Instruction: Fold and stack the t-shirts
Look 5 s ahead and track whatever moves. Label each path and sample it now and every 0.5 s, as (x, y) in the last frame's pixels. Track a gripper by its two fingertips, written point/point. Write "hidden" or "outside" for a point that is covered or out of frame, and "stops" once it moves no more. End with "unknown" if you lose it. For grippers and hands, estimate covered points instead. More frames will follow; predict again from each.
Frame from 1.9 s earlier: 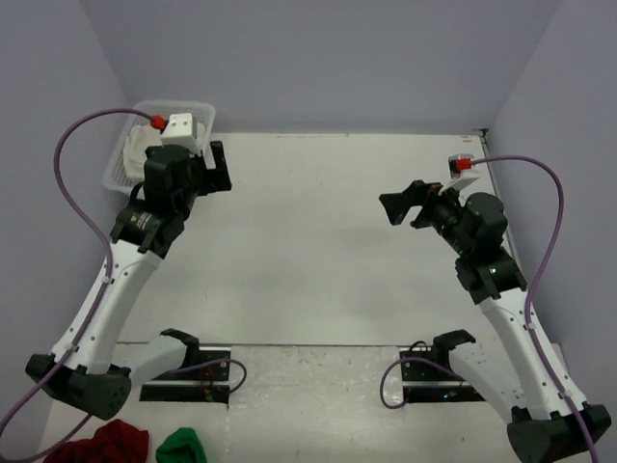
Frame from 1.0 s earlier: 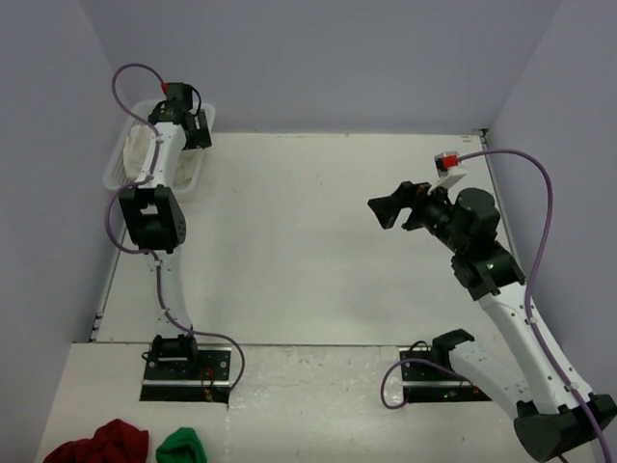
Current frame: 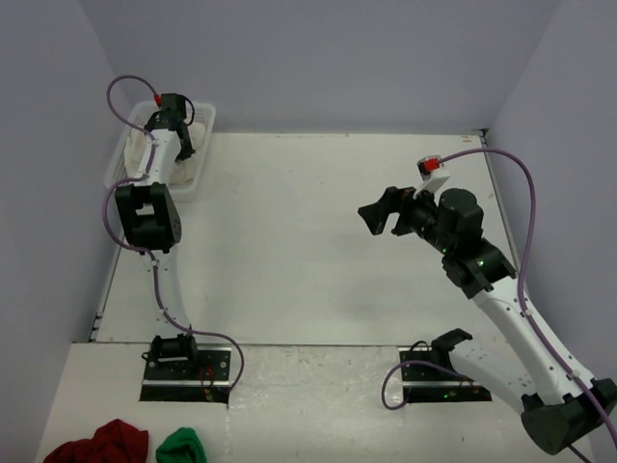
cream white t-shirt: (162, 153) (165, 154) (172, 158) (178, 161) (178, 161) (178, 161) (177, 164) (177, 163) (175, 154) (178, 139) (191, 135)
robot's left gripper: (178, 160)/(181, 159) (179, 156)/(179, 156) (170, 104)/(170, 104) (172, 75)/(172, 75) (193, 140)/(217, 139) (173, 142)/(196, 139) (175, 163)/(198, 159) (183, 162)/(184, 162) (175, 141)/(175, 141) (168, 91)/(168, 91) (175, 78)/(175, 78)
robot's right gripper: (360, 209)/(389, 203) (364, 205)/(395, 202) (373, 205)/(407, 205) (375, 206)/(409, 207) (374, 207)/(407, 207) (372, 207)/(405, 206) (369, 208)/(401, 207) (369, 208)/(401, 207) (366, 211)/(398, 210) (369, 209)/(402, 209) (382, 203)/(417, 207)

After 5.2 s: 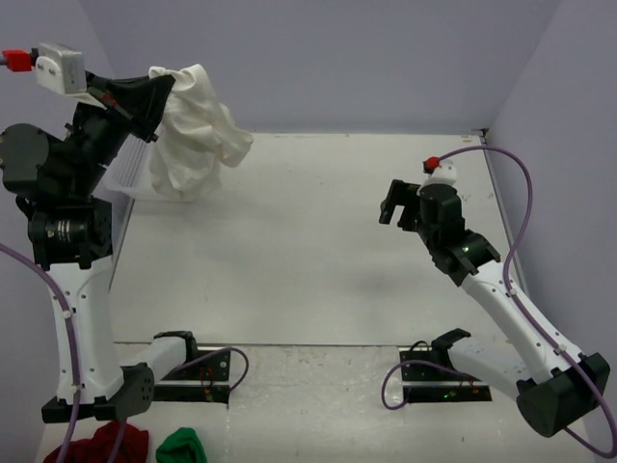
cream white t-shirt: (196, 134) (238, 203) (270, 231) (287, 215) (303, 205) (301, 209) stops
robot's left gripper: (170, 74)/(170, 74) (187, 84)/(187, 84) (283, 142)/(283, 142) (325, 106)/(325, 106) (264, 121)/(285, 120) (232, 120)/(263, 118) (231, 142)/(263, 141) (226, 138)/(259, 138) (224, 147)/(257, 145) (242, 177)/(271, 174) (251, 166)/(276, 166)
robot's right gripper: (382, 204)/(417, 208) (403, 193)/(439, 203) (429, 157)/(468, 171) (415, 175)/(454, 185) (376, 221)/(410, 220) (324, 266)/(352, 259) (301, 290)/(323, 282) (299, 290)/(316, 284) (311, 284)/(311, 284) (319, 270)/(319, 270) (324, 272)/(324, 272)

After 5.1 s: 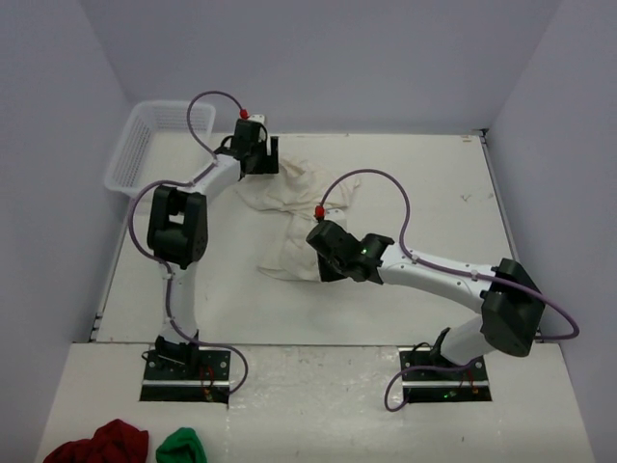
cream white t-shirt: (298, 212) (301, 212) (301, 185) (306, 174) (296, 172) (292, 177) (326, 226) (323, 214) stops
robot's left gripper: (252, 168)/(276, 168) (260, 163)/(260, 163) (230, 101)/(230, 101) (194, 88)/(194, 88) (180, 104)/(180, 104) (76, 113)/(76, 113) (218, 147)/(218, 147) (211, 157)/(244, 153) (275, 198)/(298, 201) (280, 257)/(302, 263) (290, 281)/(310, 287)
robot's right gripper: (324, 272)/(324, 272) (329, 273)/(329, 273) (379, 226)/(379, 226) (453, 142)/(453, 142) (473, 140)/(473, 140) (504, 140)/(504, 140) (457, 158)/(457, 158) (412, 156)/(446, 160) (408, 189)/(436, 193) (408, 178)/(437, 184) (411, 176)/(440, 182)

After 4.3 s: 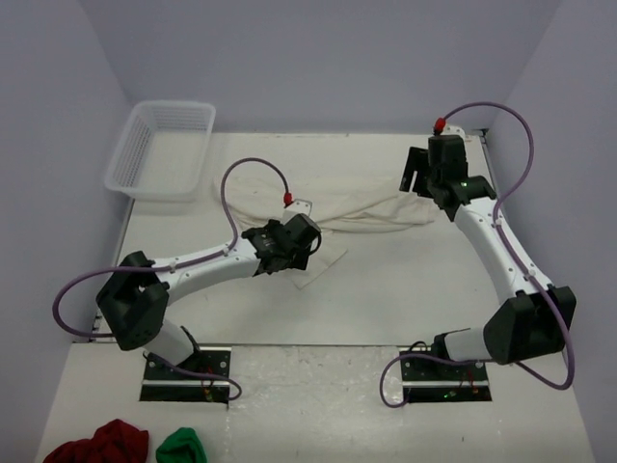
cream white t-shirt: (323, 214) (323, 214) (323, 214) (322, 215) (320, 216) (315, 232) (309, 244) (310, 248) (327, 245) (350, 240) (373, 235)
robot's left gripper: (278, 252)/(299, 256) (292, 279)/(312, 285) (292, 282)/(308, 287) (299, 277)/(309, 279) (291, 283)/(291, 283) (278, 240)/(278, 240) (277, 247)/(277, 247) (285, 253)/(285, 253) (286, 271)/(286, 271) (288, 278)/(288, 278) (278, 280)/(278, 280)
robot's right gripper: (407, 181)/(435, 187) (410, 177)/(439, 183) (411, 174)/(441, 180) (413, 174)/(442, 180) (414, 181)/(443, 189) (409, 199)/(433, 206) (392, 216)/(412, 220) (397, 219)/(397, 219) (396, 161)/(396, 161) (415, 135)/(415, 135) (440, 128)/(440, 128)

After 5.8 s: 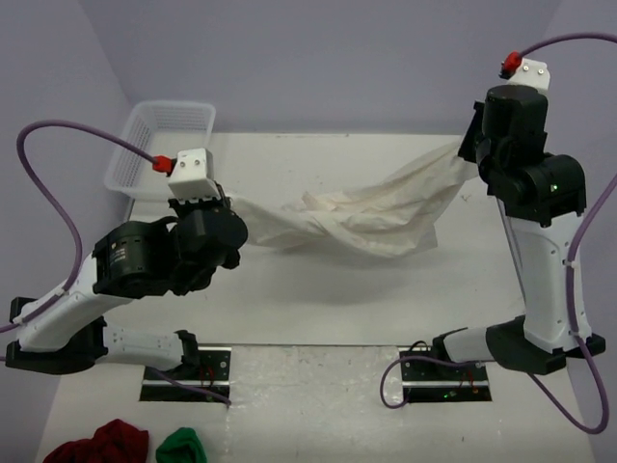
cream white t-shirt: (362, 209) (324, 215) (328, 240) (332, 265) stops
robot's left gripper: (226, 198)/(226, 198) (142, 157)/(142, 157) (267, 197)/(267, 197) (253, 197)/(253, 197) (263, 212)/(263, 212) (259, 214)/(259, 214) (256, 215)/(256, 215) (256, 213)/(256, 213) (265, 214)/(265, 214) (267, 217)/(267, 217) (263, 220)/(263, 220)
robot's right gripper: (478, 134)/(478, 134) (523, 131)/(523, 131) (409, 182)/(409, 182) (401, 151)/(438, 154) (402, 233)/(420, 237) (402, 243)/(417, 248) (402, 248)/(416, 253) (403, 246)/(415, 253) (406, 248)/(413, 252) (399, 250)/(408, 254) (391, 243)/(401, 248)

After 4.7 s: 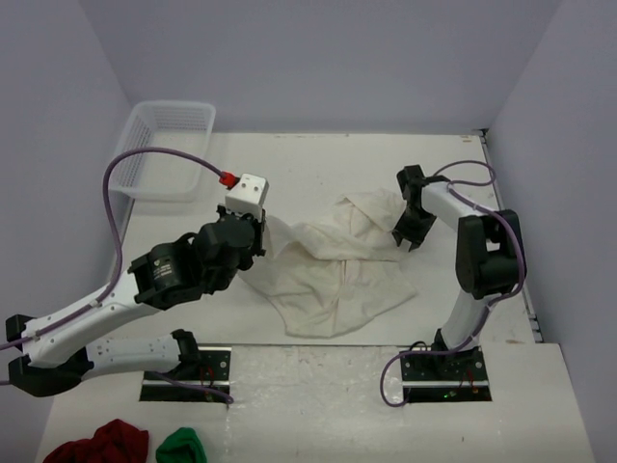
robot's left gripper: (263, 217)/(263, 217) (265, 223)/(265, 223) (260, 223)/(260, 223) (261, 224)/(261, 224) (261, 223)/(261, 223) (267, 226)/(267, 226) (270, 227)/(270, 227) (274, 227)/(274, 227) (277, 230)/(277, 230) (288, 241)/(288, 241) (286, 239)/(286, 239)
robot's right gripper: (400, 245)/(409, 250) (389, 238)/(399, 245) (398, 251)/(405, 257) (397, 252)/(404, 259) (386, 232)/(386, 232) (383, 205)/(383, 205) (375, 217)/(375, 217) (333, 201)/(333, 201) (328, 191)/(328, 191) (381, 227)/(400, 230) (390, 243)/(411, 250)

